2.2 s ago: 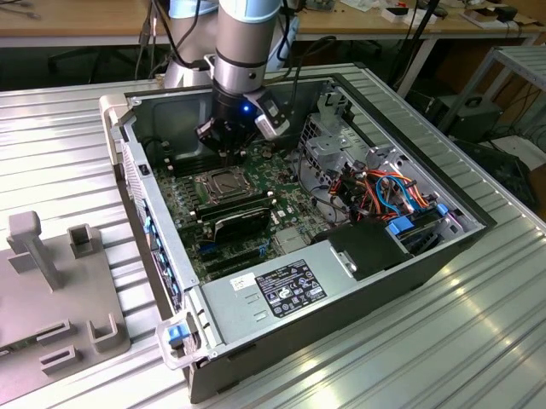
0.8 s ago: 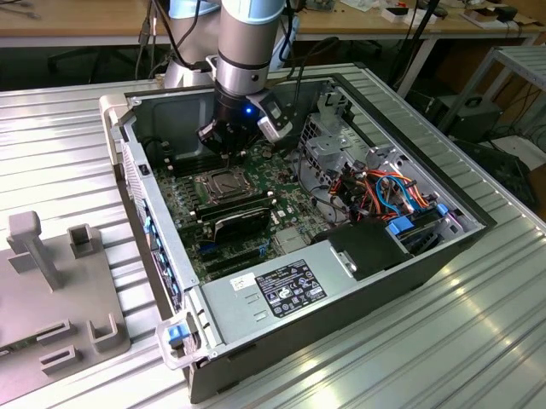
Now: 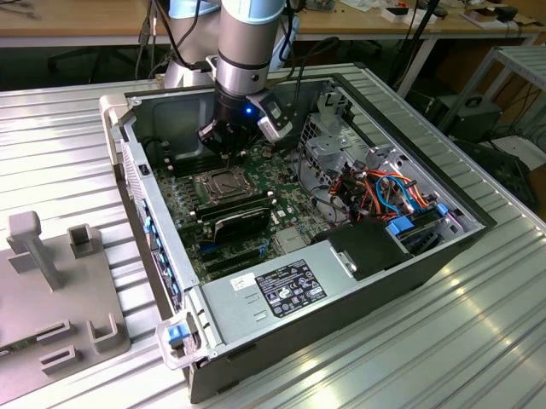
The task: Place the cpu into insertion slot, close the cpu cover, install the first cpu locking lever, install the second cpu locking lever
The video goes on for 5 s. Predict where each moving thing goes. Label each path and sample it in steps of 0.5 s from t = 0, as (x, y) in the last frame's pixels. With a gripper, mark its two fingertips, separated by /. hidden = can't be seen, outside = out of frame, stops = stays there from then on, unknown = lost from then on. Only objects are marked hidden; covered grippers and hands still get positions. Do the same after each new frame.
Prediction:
gripper: (230, 163)/(230, 163) (230, 162)/(230, 162) (232, 164)/(232, 164) (234, 167)/(233, 167) (234, 168)/(234, 168) (235, 169)/(234, 169) (235, 169)/(234, 169) (240, 168)/(240, 168) (242, 171)/(242, 171) (246, 176)/(245, 176) (247, 179)/(247, 179)

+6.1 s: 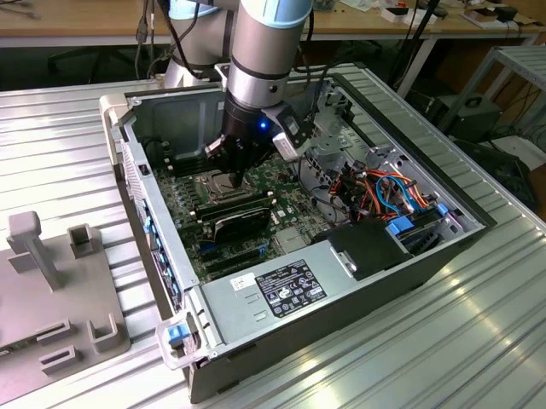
metal cpu locking lever: (238, 183) (237, 185) (235, 186) (234, 188) (232, 190) (230, 192) (229, 194) stops
gripper: (237, 184)/(236, 184) (240, 184)/(239, 184) (235, 187)/(235, 187) (229, 190)/(229, 190) (225, 193)/(224, 193) (221, 195)/(221, 195) (216, 196)/(216, 196) stops

